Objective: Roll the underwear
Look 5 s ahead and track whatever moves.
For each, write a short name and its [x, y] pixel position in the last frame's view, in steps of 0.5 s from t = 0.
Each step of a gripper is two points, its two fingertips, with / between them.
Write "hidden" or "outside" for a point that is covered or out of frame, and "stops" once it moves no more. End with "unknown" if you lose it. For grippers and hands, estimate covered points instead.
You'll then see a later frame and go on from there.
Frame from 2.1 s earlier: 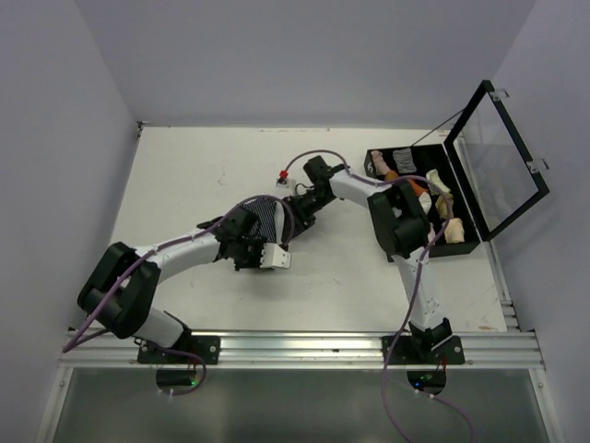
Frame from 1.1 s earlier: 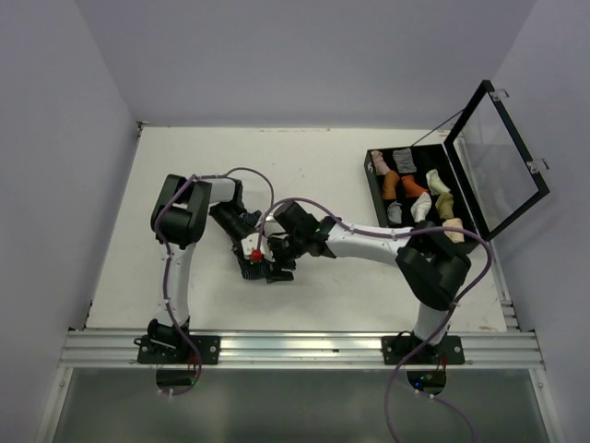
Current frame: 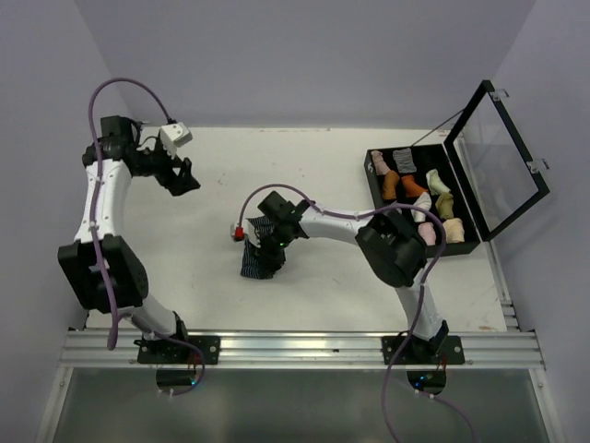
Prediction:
robot's left gripper: [187, 166]/[201, 185] [190, 165]/[210, 191] [251, 255]/[251, 277] [253, 257]/[252, 274] [256, 265]/[256, 267] [260, 266]/[260, 267] [264, 263]/[264, 263] [265, 274]/[265, 274] [264, 275]/[264, 275] [254, 231]/[256, 235] [179, 176]/[188, 187]
robot's right gripper: [261, 275]/[261, 272] [261, 268]/[262, 267] [261, 266]/[261, 266] [261, 265]/[262, 266] [263, 257]/[267, 259] [325, 189]/[340, 181] [321, 226]/[328, 192] [279, 280]/[273, 259] [271, 281]/[266, 266] [264, 265]/[263, 262] [257, 256]/[257, 254]

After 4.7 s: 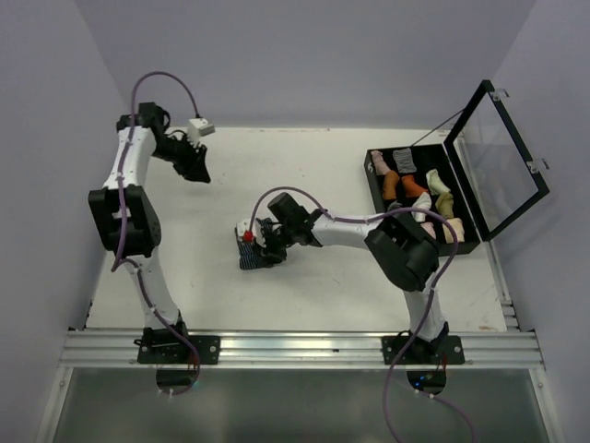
dark striped underwear: [255, 245] [255, 238] [258, 239] [260, 240] [265, 236] [269, 236] [271, 241] [269, 248] [265, 256] [262, 262] [258, 260]
robot's left gripper: [207, 174]/[212, 181] [200, 205]/[207, 224] [244, 253]/[244, 272] [254, 248]/[254, 265] [260, 253]/[260, 254] [261, 255]/[261, 256] [267, 255]/[267, 256] [270, 260]/[270, 260] [266, 270]/[266, 270] [264, 271]/[265, 272] [223, 189]/[227, 195]
robot's right gripper: [259, 264]/[258, 260] [256, 254]/[257, 252] [260, 256]/[260, 256] [261, 257]/[262, 257] [265, 250]/[267, 251] [280, 218]/[284, 217] [318, 183]/[324, 173] [299, 265]/[298, 247] [277, 279]/[272, 261] [272, 271]/[271, 269] [268, 271]/[266, 266]

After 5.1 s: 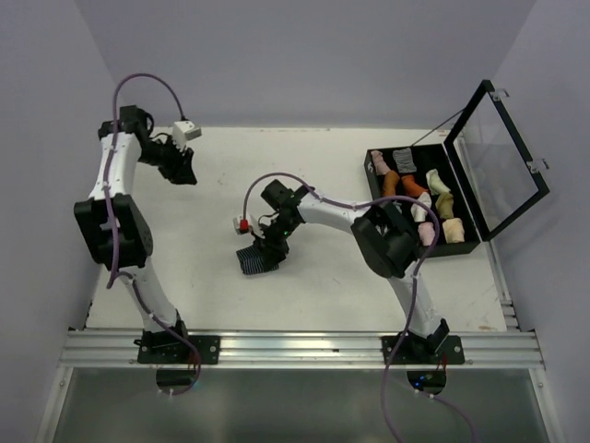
dark striped underwear: [257, 258] [260, 256] [260, 256] [260, 256] [263, 254] [267, 251] [267, 253] [267, 255] [266, 260] [265, 261] [261, 258]
robot's left gripper: [194, 175]/[199, 182] [227, 250]/[229, 266] [252, 260]/[251, 279] [257, 252]/[255, 271] [259, 254]/[258, 264] [261, 258]/[260, 267] [265, 262]/[264, 270] [265, 258]/[265, 261] [264, 262]/[264, 264] [264, 262]/[264, 264] [259, 256]/[260, 262]
robot's right gripper: [265, 268]/[264, 264] [264, 263]/[265, 263] [264, 262]/[265, 262] [264, 262]/[265, 262] [265, 261]/[266, 262] [283, 237]/[286, 238] [314, 211]/[319, 204] [324, 230]/[327, 220] [285, 265]/[283, 249] [275, 269]/[271, 256] [270, 267]/[266, 256]

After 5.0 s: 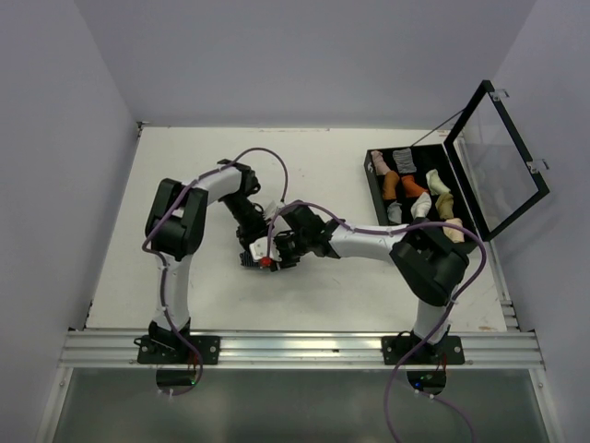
dark striped underwear: [261, 258] [260, 255] [260, 254] [260, 255] [262, 257] [273, 267] [272, 273] [271, 272] [270, 271] [279, 266] [293, 254]
robot's left gripper: [258, 255]/[260, 261] [256, 247]/[258, 256] [257, 234]/[258, 246] [256, 246]/[253, 259] [255, 255]/[255, 259] [262, 269]/[262, 269] [263, 273]/[264, 273] [264, 273]/[265, 273] [264, 273]/[265, 273] [253, 246]/[259, 250] [224, 162]/[242, 184]
robot's right gripper: [270, 267]/[266, 256] [269, 265]/[265, 255] [268, 265]/[265, 255] [267, 265]/[264, 255] [270, 267]/[265, 253] [279, 266]/[274, 247] [278, 285]/[270, 263] [275, 282]/[268, 262] [270, 276]/[265, 265] [278, 286]/[273, 275] [295, 254]/[297, 246]

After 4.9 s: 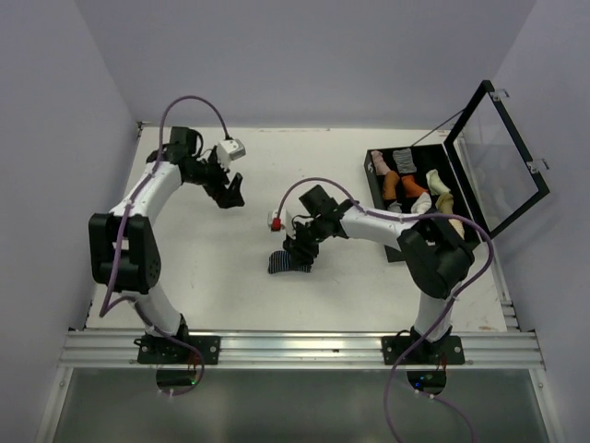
dark striped underwear: [289, 262] [332, 224] [395, 209] [417, 224] [410, 229] [403, 232] stops
robot's left gripper: [230, 184]/[244, 203] [220, 147]/[243, 161] [218, 145]/[243, 155] [217, 152]/[243, 161] [216, 157]/[242, 165] [216, 159]/[242, 167] [217, 166]/[242, 174] [216, 169]/[241, 178] stops
robot's right gripper: [291, 266]/[291, 256] [327, 214]/[332, 208] [408, 212]/[418, 207] [425, 226]/[437, 223] [408, 232]/[420, 229] [394, 240]/[404, 235] [395, 240]/[401, 234] [395, 246]/[400, 240] [396, 248]/[400, 243] [396, 247]/[401, 242] [396, 246]/[407, 237]

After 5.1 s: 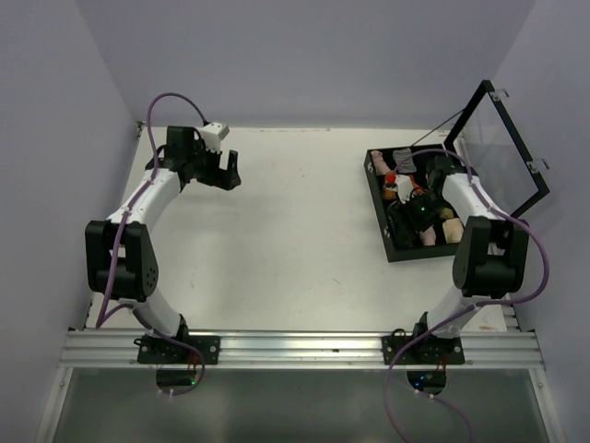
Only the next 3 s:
robot's left gripper: [215, 173]/[240, 182] [215, 173]/[240, 182] [217, 173]/[242, 182] [217, 176]/[242, 184] [217, 177]/[241, 187] [216, 183]/[239, 194] [212, 204]/[235, 214]
robot's right gripper: [396, 244]/[407, 235] [394, 233]/[402, 229] [393, 233]/[399, 230] [391, 236]/[397, 234] [392, 221]/[410, 210] [332, 210]/[349, 188] [291, 238]/[305, 217]

